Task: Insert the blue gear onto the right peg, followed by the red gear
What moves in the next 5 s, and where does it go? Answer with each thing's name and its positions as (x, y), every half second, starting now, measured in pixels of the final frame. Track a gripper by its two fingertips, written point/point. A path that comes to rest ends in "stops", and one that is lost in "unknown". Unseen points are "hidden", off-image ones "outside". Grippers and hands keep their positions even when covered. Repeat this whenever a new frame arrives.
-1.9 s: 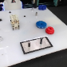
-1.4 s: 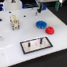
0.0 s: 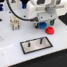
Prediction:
blue gear: (41, 25) (44, 24) (45, 23) (47, 22) (48, 24) (48, 26) (47, 34) (46, 40) (46, 40) (45, 39) (45, 38)
gripper: (31, 32)/(47, 27) (34, 31)/(44, 28) (35, 30)/(45, 27) (36, 28)/(47, 25) (37, 29)/(49, 26) (33, 35)/(48, 32) (30, 47)/(45, 43) (31, 56)/(46, 51) (30, 53)/(46, 49) (30, 53)/(45, 49) (30, 52)/(45, 48)

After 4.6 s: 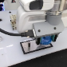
blue gear: (45, 39) (45, 38) (44, 39) (45, 37) (44, 38) (44, 38) (44, 38) (44, 38) (45, 37) (44, 38) (44, 38)
gripper: (30, 53)/(45, 49) (29, 52)/(45, 47) (28, 53)/(44, 49) (29, 51)/(45, 47) (28, 52)/(44, 48) (28, 52)/(44, 48) (29, 52)/(44, 47) (28, 52)/(43, 48) (30, 50)/(45, 46) (29, 52)/(44, 47) (29, 52)/(44, 48)

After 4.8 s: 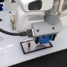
blue gear: (44, 38) (44, 38) (43, 39) (43, 39) (43, 39) (43, 38) (43, 39) (43, 38) (44, 38) (42, 40) (42, 42)
gripper: (29, 52)/(44, 48) (28, 52)/(43, 48) (27, 53)/(43, 48) (27, 53)/(43, 49) (27, 53)/(43, 48) (28, 52)/(43, 48) (28, 52)/(43, 48) (28, 52)/(43, 48) (28, 51)/(43, 47) (27, 54)/(42, 50) (28, 58)/(42, 53)

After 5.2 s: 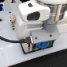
red gear: hidden (50, 31) (50, 31) (50, 31) (50, 31) (50, 31) (51, 31) (53, 29) (56, 26) (57, 24) (54, 25)
gripper: (28, 57)/(42, 53) (26, 50)/(49, 44) (33, 39)/(54, 33) (39, 34)/(58, 29) (40, 35)/(57, 30) (40, 39)/(57, 35) (40, 39)/(57, 34) (45, 38)/(52, 36) (47, 34)/(55, 32) (48, 31)/(57, 29) (43, 34)/(53, 31)

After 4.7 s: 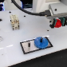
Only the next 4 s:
red gear: (57, 23) (52, 26) (46, 30) (44, 36) (43, 37) (43, 39) (42, 41) stops
gripper: (47, 32)/(56, 29) (40, 36)/(50, 33) (32, 42)/(44, 39) (30, 48)/(41, 45) (29, 50)/(40, 47) (29, 51)/(40, 48) (29, 54)/(40, 51) (30, 54)/(40, 51) (26, 52)/(48, 46)

